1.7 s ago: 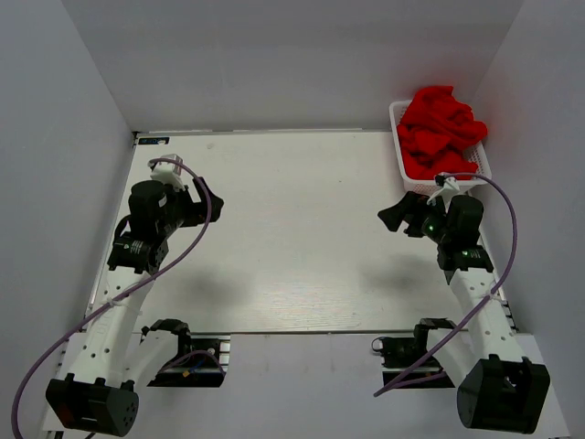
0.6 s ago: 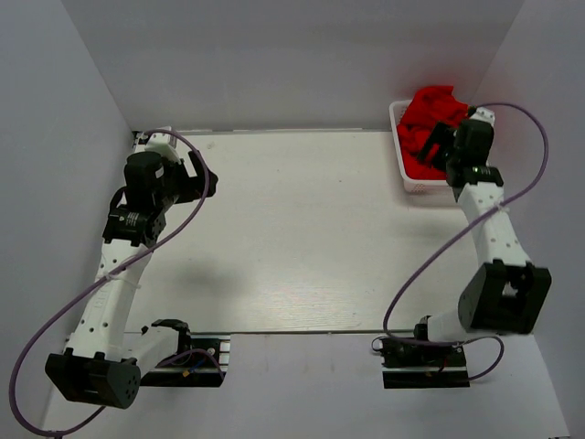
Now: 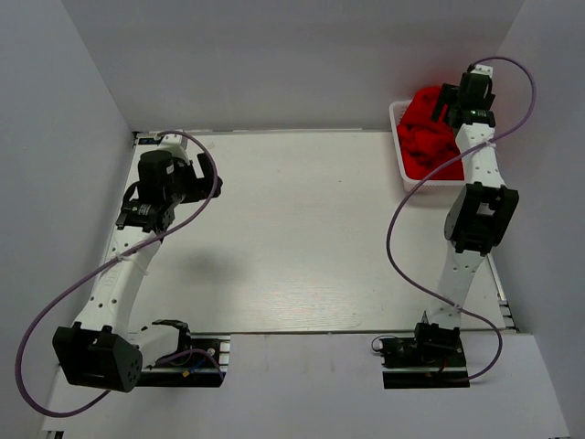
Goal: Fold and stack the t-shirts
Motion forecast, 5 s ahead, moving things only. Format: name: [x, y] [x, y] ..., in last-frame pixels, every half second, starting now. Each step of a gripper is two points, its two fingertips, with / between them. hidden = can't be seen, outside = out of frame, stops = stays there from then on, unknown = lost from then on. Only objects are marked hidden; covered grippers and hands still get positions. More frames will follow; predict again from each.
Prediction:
red t-shirt: [441, 119] [440, 119] [439, 120] [444, 108] [405, 108] [349, 161] [319, 228] [318, 249] stops
robot's left gripper: [192, 184]/[221, 180] [198, 188]/[226, 185] [202, 191]/[229, 188] [199, 189]/[227, 186] [195, 197]/[224, 193] [185, 203]/[216, 199] [181, 219]/[211, 215] [192, 229]/[221, 224] [224, 230]/[248, 227] [275, 212]/[300, 217] [295, 221]/[315, 230]
robot's right gripper: [440, 115]/[468, 122] [445, 121]/[465, 125] [451, 115]/[451, 115] [466, 57]/[466, 57] [426, 31]/[426, 31] [353, 46]/[353, 46] [312, 207]/[312, 207] [310, 208]/[330, 200] [351, 195]/[379, 197] [368, 214]/[395, 221] [376, 219]/[403, 227]

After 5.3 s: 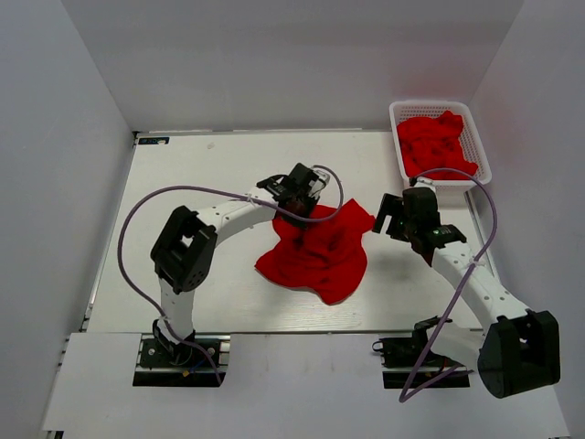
red t-shirt: [318, 249] [317, 247] [317, 247] [316, 248] [316, 247] [319, 239] [311, 207] [293, 177] [274, 177] [278, 226] [300, 251]
robot's left gripper: [304, 225]/[304, 225] [294, 201]/[294, 201] [274, 206]/[274, 206] [267, 213]/[267, 213] [265, 215]/[265, 215] [258, 205]/[258, 205] [225, 159]/[225, 159] [144, 126]/[144, 126] [62, 115]/[62, 115] [141, 97]/[141, 97] [209, 157]/[238, 156]
robot's right gripper: [376, 223]/[404, 230] [372, 226]/[399, 231] [360, 211]/[387, 214] [345, 205]/[369, 204] [344, 206]/[353, 205] [357, 202]/[357, 202] [407, 137]/[407, 137] [487, 104]/[487, 104] outside [476, 88]/[476, 88] [374, 170]/[403, 169]

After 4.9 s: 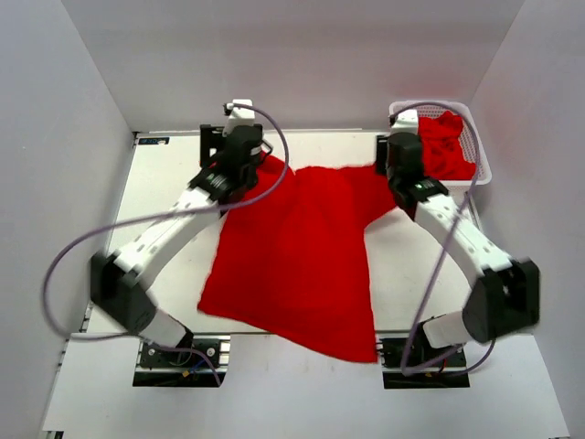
red t-shirt: [298, 252] [304, 248] [304, 248] [300, 243] [293, 235] [285, 229] [283, 229] [283, 229] [281, 225] [282, 215] [284, 214]
robot's left gripper: [206, 145]/[239, 144] [210, 169]/[239, 166] [248, 212]/[275, 211] [249, 219]/[275, 218] [244, 196]/[270, 195] [271, 168]/[294, 171] [248, 163]/[275, 165] [206, 219]/[234, 213] [203, 221]/[228, 212] [199, 187]/[224, 180] [202, 189]/[227, 185]
robot's right gripper: [384, 156]/[405, 156] [366, 168]/[395, 166] [344, 194]/[369, 192] [341, 214]/[365, 214] [334, 234]/[358, 234] [272, 270]/[289, 264] [282, 241]/[304, 233] [308, 212]/[333, 209] [318, 218]/[341, 219] [335, 221]/[359, 224] [347, 222]/[372, 225]

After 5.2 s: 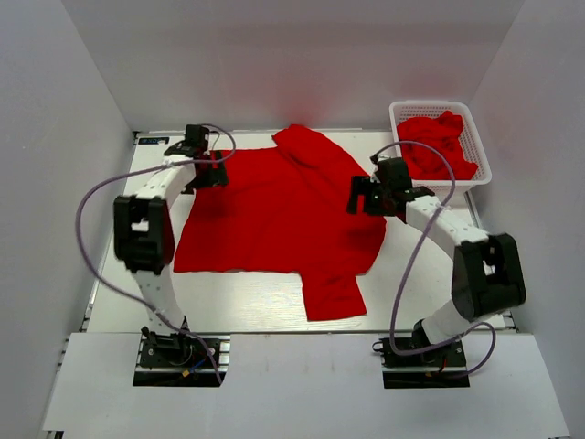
red t-shirt: [285, 215] [285, 215] [285, 215] [284, 217] [284, 218] [286, 222] [288, 227] [287, 226] [285, 217] [286, 208] [287, 203]
robot's left gripper: [194, 192]/[221, 186] [169, 257]/[195, 239] [172, 270]/[193, 250] [179, 262]/[182, 259] [185, 258]/[185, 258] [188, 264]/[188, 264] [192, 281]/[192, 281] [188, 273]/[188, 273] [190, 266]/[190, 266] [185, 247]/[185, 247] [184, 241]/[184, 241]
robot's right gripper: [347, 209]/[373, 210] [354, 235]/[380, 235] [351, 252]/[376, 252] [353, 262]/[378, 262] [346, 294]/[373, 292] [347, 301]/[357, 301] [359, 309]/[359, 309] [355, 288]/[355, 288] [345, 233]/[345, 233] [347, 197]/[347, 197] [347, 181]/[347, 181]

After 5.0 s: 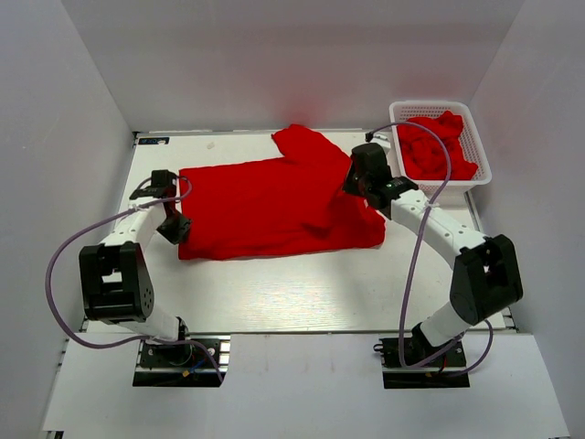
robot's left gripper: [184, 241]/[184, 241] [182, 236]/[182, 236] [173, 236]/[190, 218] [163, 229]/[182, 207] [174, 246]/[188, 232] [178, 246]/[187, 236] [185, 241]/[185, 241] [186, 223]/[186, 223] [186, 219]/[186, 219] [166, 213]/[183, 193] [164, 215]/[184, 196]
robot's right gripper: [347, 182]/[347, 182] [351, 173]/[351, 173] [343, 161]/[344, 161] [336, 170]/[361, 176] [344, 201]/[369, 205] [343, 202]/[368, 206] [343, 202]/[369, 206] [345, 205]/[371, 208] [346, 204]/[372, 206] [341, 208]/[365, 205] [317, 218]/[337, 208]

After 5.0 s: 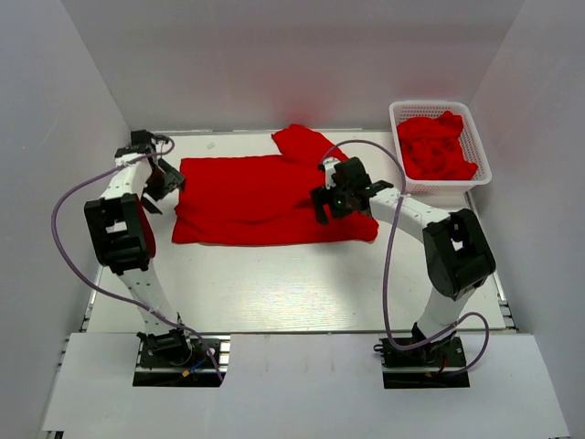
robot's left gripper: [162, 212]/[182, 193] [178, 236]/[198, 217] [180, 237]/[200, 219] [180, 238]/[200, 219] [179, 238]/[199, 219] [179, 238]/[199, 220] [179, 238]/[199, 220] [179, 238]/[199, 219] [179, 238]/[199, 219] [177, 243]/[197, 224] [175, 249]/[196, 229]
robot's right gripper: [317, 218]/[338, 208] [311, 209]/[331, 201] [322, 198]/[322, 198] [318, 191]/[318, 191] [311, 201]/[333, 190] [308, 212]/[329, 201] [318, 199]/[318, 199] [313, 184]/[313, 184] [297, 180]/[315, 166] [295, 175]/[317, 163] [328, 214]/[352, 212]

